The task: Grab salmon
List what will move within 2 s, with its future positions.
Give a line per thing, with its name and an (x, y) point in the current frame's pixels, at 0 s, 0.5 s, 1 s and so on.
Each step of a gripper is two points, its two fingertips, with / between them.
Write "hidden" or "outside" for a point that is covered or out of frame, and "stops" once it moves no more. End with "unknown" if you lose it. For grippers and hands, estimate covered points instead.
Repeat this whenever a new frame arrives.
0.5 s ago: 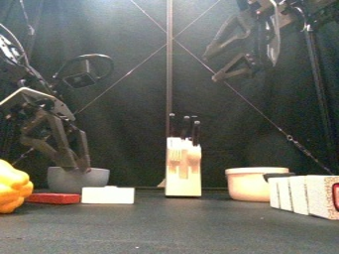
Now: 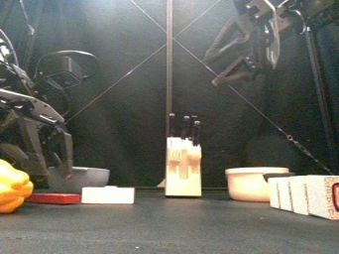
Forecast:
left gripper: (45, 188)/(68, 178) (37, 197)/(63, 192) (39, 200)/(60, 194) (40, 202)/(57, 196) (41, 203)/(56, 197)

